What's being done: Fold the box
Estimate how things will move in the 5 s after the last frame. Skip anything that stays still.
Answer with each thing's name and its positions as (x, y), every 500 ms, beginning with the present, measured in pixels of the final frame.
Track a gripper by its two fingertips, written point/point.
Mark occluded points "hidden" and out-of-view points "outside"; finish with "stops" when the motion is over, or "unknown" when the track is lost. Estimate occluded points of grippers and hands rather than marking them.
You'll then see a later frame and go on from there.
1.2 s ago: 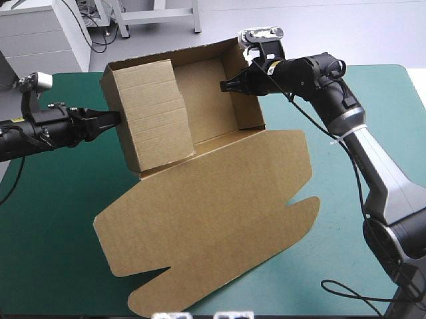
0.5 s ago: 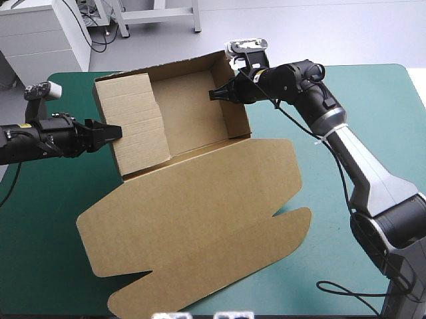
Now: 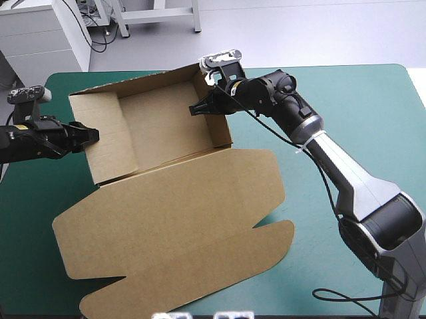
brown cardboard box: (169, 195) (187, 204) (196, 223) (201, 223) (204, 222) (207, 221) stops
left gripper: (99, 134)/(93, 141) (112, 145)/(105, 151) (147, 158)/(140, 160) (155, 159)/(148, 160) (159, 172)/(144, 170) (165, 161)/(141, 158) (165, 130)/(134, 127) (137, 155)/(120, 160) (103, 190)/(105, 206) (77, 224)/(93, 249) (78, 258)/(93, 285)
right gripper: (210, 111)/(217, 112) (232, 123)/(238, 123) (250, 158)/(257, 158) (256, 161)/(263, 161) (249, 160)/(262, 158) (251, 157)/(265, 153) (253, 128)/(269, 124) (253, 127)/(271, 124) (252, 132)/(272, 128) (253, 141)/(272, 137) (256, 164)/(268, 161)

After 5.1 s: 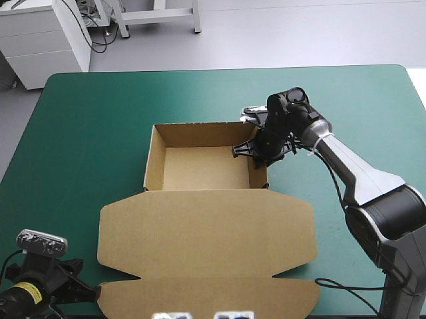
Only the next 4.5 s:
brown cardboard box: (208, 221) (220, 221) (239, 165) (315, 179) (358, 189) (362, 190) stops
right gripper: (256, 168)/(268, 165) (260, 160)/(268, 158) (292, 108)/(298, 108) (376, 130)/(379, 130) (425, 149)/(425, 150) (425, 148)/(425, 150) (425, 122)/(425, 125) (394, 147)/(413, 150) (372, 194)/(400, 197) (362, 245)/(390, 248)

